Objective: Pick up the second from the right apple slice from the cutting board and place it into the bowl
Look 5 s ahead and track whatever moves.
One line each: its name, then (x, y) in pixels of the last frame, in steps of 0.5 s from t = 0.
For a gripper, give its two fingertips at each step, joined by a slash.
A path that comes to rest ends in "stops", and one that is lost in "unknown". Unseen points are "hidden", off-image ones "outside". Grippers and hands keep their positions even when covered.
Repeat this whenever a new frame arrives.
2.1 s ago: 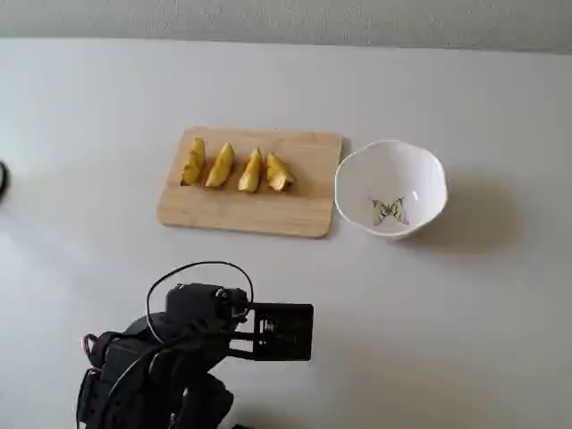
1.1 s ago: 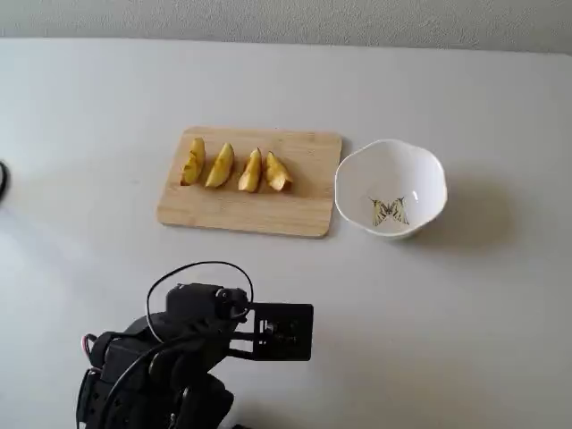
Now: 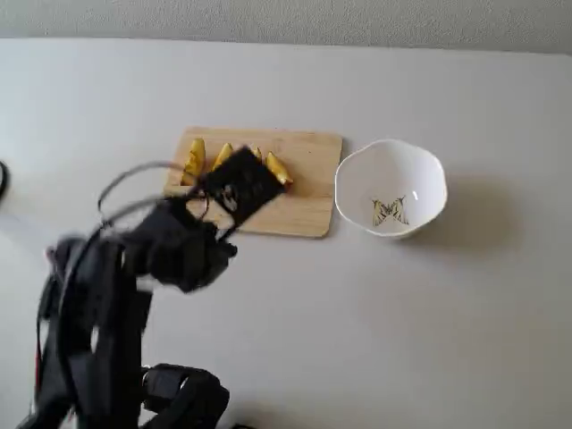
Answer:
apple slice: (251, 171) (251, 171) (251, 171) (251, 171) (250, 172) (249, 173) (242, 171) (244, 121) (369, 116) (368, 147) (368, 178)
gripper: (228, 241)/(221, 232) (232, 176)/(209, 149) (255, 173)/(232, 145) (267, 178)/(245, 152) (266, 185)/(244, 160) (262, 179)/(254, 170) (254, 176)/(247, 168) (256, 125)/(251, 113) (372, 126)/(372, 111) (402, 153)/(403, 119) (397, 138)/(397, 90)

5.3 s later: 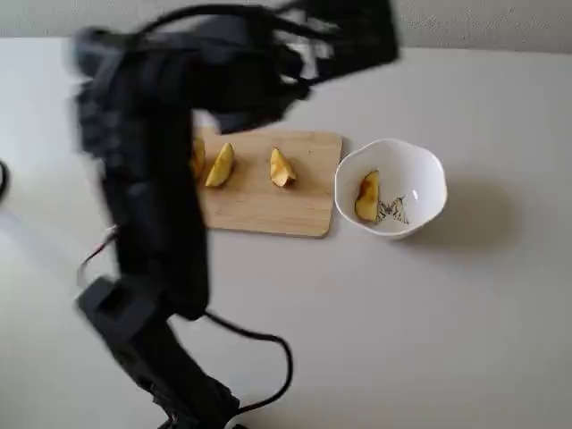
gripper: (311, 78)/(311, 75) (132, 154)/(132, 153) (215, 252)/(215, 252) (264, 296)/(264, 296) (270, 310)/(270, 310) stops

